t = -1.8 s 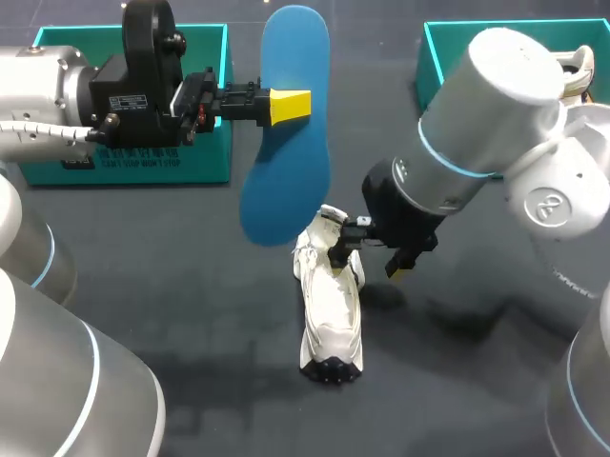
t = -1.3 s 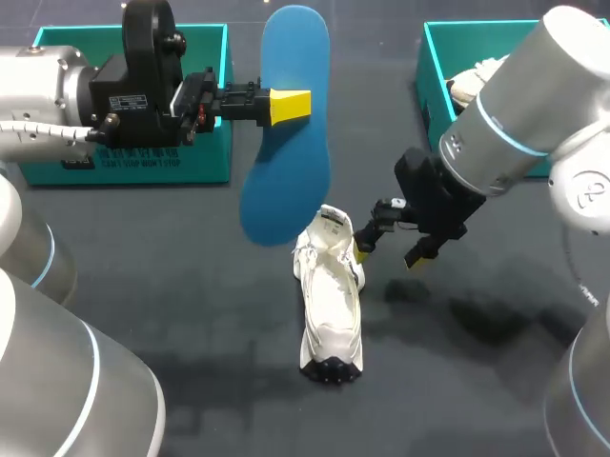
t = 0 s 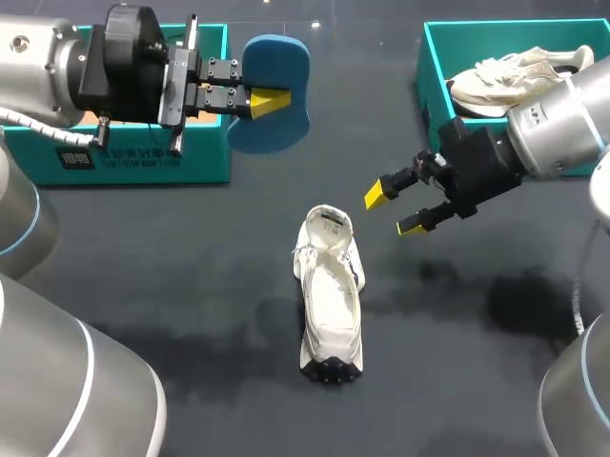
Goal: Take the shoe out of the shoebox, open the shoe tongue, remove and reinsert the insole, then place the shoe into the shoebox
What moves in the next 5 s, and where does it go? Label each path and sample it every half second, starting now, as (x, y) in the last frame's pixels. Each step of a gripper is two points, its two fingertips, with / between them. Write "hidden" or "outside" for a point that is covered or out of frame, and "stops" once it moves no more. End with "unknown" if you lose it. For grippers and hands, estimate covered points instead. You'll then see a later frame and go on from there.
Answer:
black and blue insole: (271, 94) (268, 111) (275, 115) (283, 124) (291, 138) (297, 148) (306, 147) (314, 150) (319, 152) (323, 152) (326, 155)
robot's left gripper: (291, 90)/(290, 94) (283, 114)/(283, 119) (289, 128)/(289, 132) (298, 153)/(298, 156) (317, 168)/(317, 170) (314, 175)/(313, 178) (322, 176)/(322, 178) (334, 182)/(333, 184) (338, 181)/(338, 183) (343, 180)/(342, 182) (343, 180)/(343, 182)
robot's right gripper: (366, 204)/(396, 227) (376, 163)/(394, 196) (382, 153)/(395, 190) (383, 126)/(386, 170) (372, 113)/(375, 158) (368, 107)/(373, 153) (349, 126)/(356, 168) (334, 130)/(339, 158) (328, 132)/(331, 151) (322, 135)/(324, 149) (323, 143)/(323, 146)

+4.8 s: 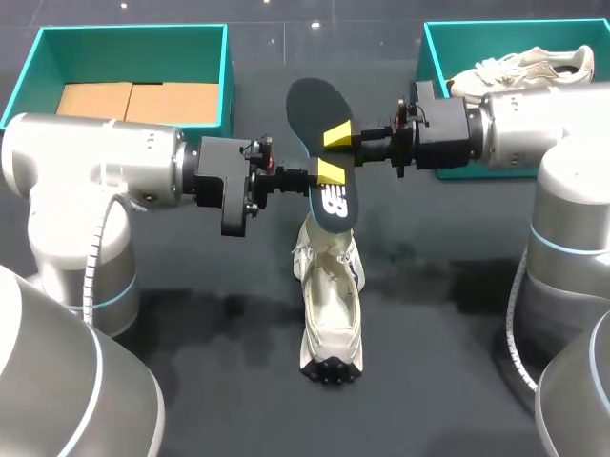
black and blue insole: (325, 152) (327, 158) (328, 164) (330, 169) (330, 172) (330, 181) stops
robot's left gripper: (343, 179)/(343, 181) (343, 181)/(343, 183) (322, 161)/(314, 188) (274, 120)/(254, 166) (278, 102)/(250, 151) (302, 60)/(257, 109) (327, 62)/(267, 93) (359, 67)/(292, 82) (375, 72)/(307, 75) (347, 65)/(279, 77) (301, 73)/(240, 100)
robot's right gripper: (323, 139)/(324, 148) (323, 144)/(323, 146) (325, 151)/(325, 153) (329, 164)/(329, 166) (328, 167)/(328, 170) (327, 177)/(328, 180) stops

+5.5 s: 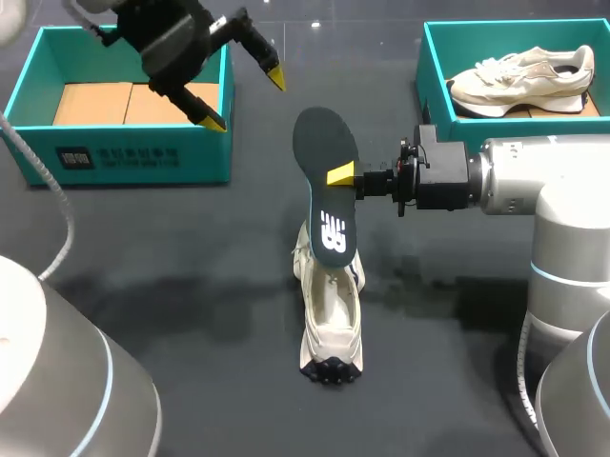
black and blue insole: (329, 184) (329, 184) (329, 184) (329, 184) (329, 184) (318, 189) (311, 191) (304, 194) stops
robot's left gripper: (279, 90)/(228, 127) (268, 104)/(230, 145) (260, 107)/(236, 154) (262, 122)/(248, 167) (268, 133)/(258, 177) (286, 139)/(281, 182) (298, 156)/(294, 178) (301, 162)/(299, 177) (308, 167)/(307, 175) stops
robot's right gripper: (327, 178)/(327, 180) (327, 178)/(327, 180) (327, 178)/(327, 180) (327, 178)/(327, 180) (327, 178)/(327, 180) (316, 182)/(316, 185) (309, 187)/(309, 190) (301, 187)/(301, 190) (300, 186)/(300, 189) (300, 185)/(300, 188) (305, 175)/(306, 196)

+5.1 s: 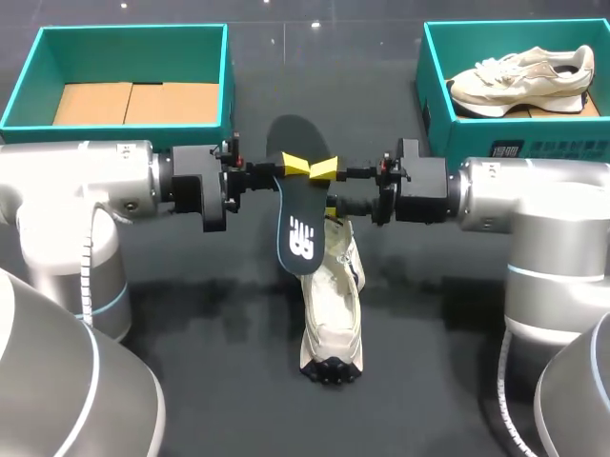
black and blue insole: (300, 192) (281, 209) (260, 225) (254, 245) (254, 270) (257, 286) (263, 296) (270, 306) (274, 308) (281, 310) (289, 315)
robot's left gripper: (307, 170)/(307, 172) (284, 181)/(284, 184) (273, 205)/(273, 208) (267, 210)/(267, 213) (274, 249)/(274, 252) (283, 275)/(283, 279) (296, 292)/(296, 296) (292, 287)/(292, 291) (290, 292)/(290, 296) (304, 304)/(304, 308) (312, 311)/(311, 315)
robot's right gripper: (310, 172)/(311, 197) (337, 164)/(338, 201) (355, 183)/(358, 199) (352, 191)/(357, 201) (359, 235)/(363, 227) (369, 267)/(371, 243) (379, 302)/(384, 265) (384, 312)/(388, 270) (381, 326)/(384, 278) (372, 341)/(371, 290) (369, 345)/(369, 296)

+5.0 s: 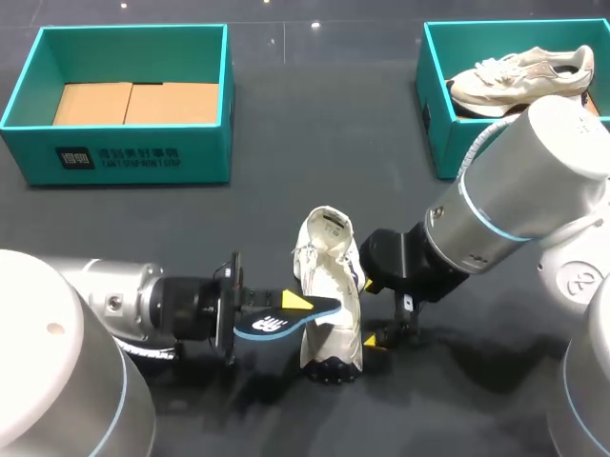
black and blue insole: (289, 315) (291, 318) (300, 316) (310, 313) (312, 310) (311, 307) (319, 306) (319, 307) (319, 311) (319, 310) (320, 306)
robot's left gripper: (312, 311)/(311, 315) (314, 314)/(314, 318) (324, 313)/(324, 317) (333, 311)/(333, 315) (336, 311)/(335, 315) (335, 310)/(335, 313) (341, 308)/(341, 311) (340, 306)/(340, 310) (337, 311)/(337, 314) (332, 309)/(332, 313) (329, 307)/(329, 310)

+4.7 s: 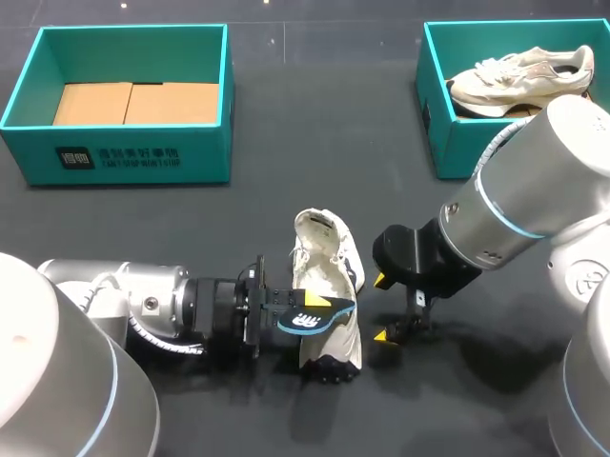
black and blue insole: (318, 309) (320, 304) (324, 298) (327, 300) (327, 302) (328, 304) (329, 304) (329, 303) (328, 299) (327, 292) (327, 289)
robot's left gripper: (330, 308)/(330, 312) (330, 304)/(330, 308) (332, 300)/(332, 304) (336, 301)/(336, 304) (334, 301)/(334, 306) (335, 302)/(335, 308) (341, 301)/(340, 311) (343, 305)/(343, 308) stops

